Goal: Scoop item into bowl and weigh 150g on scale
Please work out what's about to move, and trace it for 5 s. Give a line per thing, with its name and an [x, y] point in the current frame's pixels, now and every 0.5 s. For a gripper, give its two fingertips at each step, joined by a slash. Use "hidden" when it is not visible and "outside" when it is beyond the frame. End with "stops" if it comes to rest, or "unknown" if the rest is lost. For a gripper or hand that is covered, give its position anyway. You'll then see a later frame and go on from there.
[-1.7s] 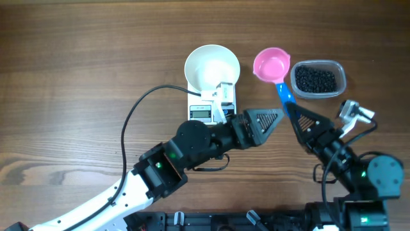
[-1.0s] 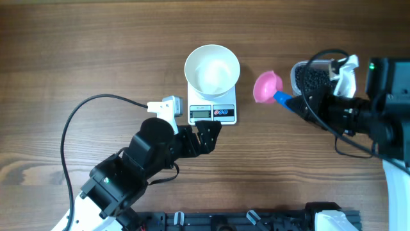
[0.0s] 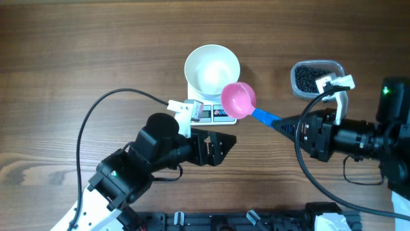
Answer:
pink scoop with blue handle: [245, 105] [251, 77] [244, 75] [231, 72] [226, 74] [225, 75] [222, 79] [219, 77] [218, 75] [216, 73] [212, 70]
robot's left gripper: [209, 134]/[235, 140] [238, 122]/[254, 133] [237, 103]/[242, 98] [239, 101]/[238, 91] [238, 98]/[237, 91] [237, 96]/[236, 90] [237, 94]/[236, 90] [236, 92]/[236, 92] [235, 90]/[235, 90] [234, 90]/[234, 90] [229, 84]/[229, 84]
robot's right gripper: [277, 124]/[278, 123] [280, 97]/[280, 98] [275, 93]/[276, 95] [260, 91]/[261, 92] [252, 94]/[253, 95] [250, 96]/[251, 98] [249, 98]/[250, 100] [249, 99]/[250, 100] [241, 92]/[245, 98] [239, 89]/[243, 96] [240, 86]/[243, 92]

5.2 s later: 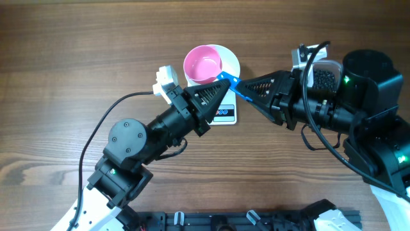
pink scoop with blue handle: [209, 69] [209, 69] [209, 68] [208, 67] [208, 66] [208, 66] [207, 66] [231, 71] [262, 78] [292, 85] [300, 65]
robot's left gripper: [228, 83]/[228, 83] [228, 83]/[228, 83] [227, 81]/[227, 81] [226, 80]/[226, 80] [227, 80]/[226, 80] [226, 80]/[226, 80] [226, 80]/[226, 79] [231, 96]/[228, 75] [226, 120]/[242, 115] [181, 128]/[211, 122] [173, 125]/[205, 118]
robot's right gripper: [240, 86]/[243, 92] [240, 86]/[243, 92] [240, 86]/[243, 92] [240, 83]/[243, 91] [240, 81]/[242, 89] [239, 83]/[242, 90] [240, 86]/[240, 87] [249, 73]/[250, 75] [279, 76]/[280, 77] [305, 108]/[307, 109] [313, 92]/[315, 92]

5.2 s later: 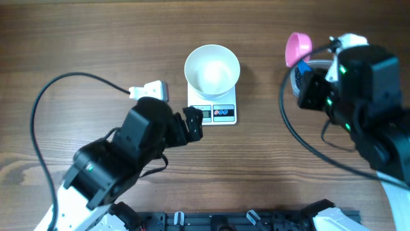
pink scoop with blue handle: [300, 55] [296, 37] [306, 16] [311, 12] [309, 16] [309, 13] [309, 10] [309, 10] [309, 9] [308, 7] [302, 6]
robot's left gripper: [165, 119]/[200, 113] [161, 119]/[197, 114] [168, 119]/[203, 120] [176, 106]/[208, 110] [173, 104]/[204, 109] [179, 106]/[209, 109] [183, 114]/[214, 121] [176, 118]/[207, 123] [181, 112]/[212, 117] [182, 107]/[214, 112] [185, 107]/[215, 115]
robot's right gripper: [306, 74]/[308, 74] [300, 56]/[303, 56] [309, 41]/[311, 42] [313, 39]/[316, 39] [312, 42]/[314, 42] [312, 35]/[315, 36] [312, 35]/[315, 35] [312, 35]/[315, 35] [312, 35]/[315, 35] [312, 33]/[315, 33] [306, 30]/[308, 30]

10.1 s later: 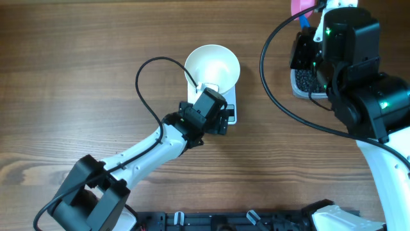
robot's left gripper: [194, 110]/[224, 117] [191, 112]/[220, 117] [192, 105]/[222, 108] [188, 105]/[217, 108] [188, 107]/[217, 112] stops

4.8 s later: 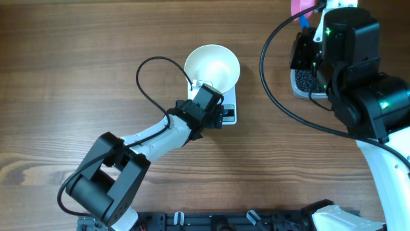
pink scoop with blue handle: [302, 6] [302, 6] [302, 6] [302, 6] [301, 6] [332, 4] [370, 1] [365, 0] hidden hidden hidden
robot's left gripper: [189, 108]/[217, 112] [189, 107]/[217, 112] [185, 110]/[216, 114] [165, 108]/[197, 104] [102, 113]/[128, 91] stops
robot's right gripper: [306, 32]/[308, 32] [306, 32]/[308, 32] [306, 32]/[308, 32] [305, 32]/[308, 33] [303, 33]/[306, 33] [340, 16]/[343, 17] [369, 12]/[372, 13] [365, 2]/[366, 4] outside outside outside

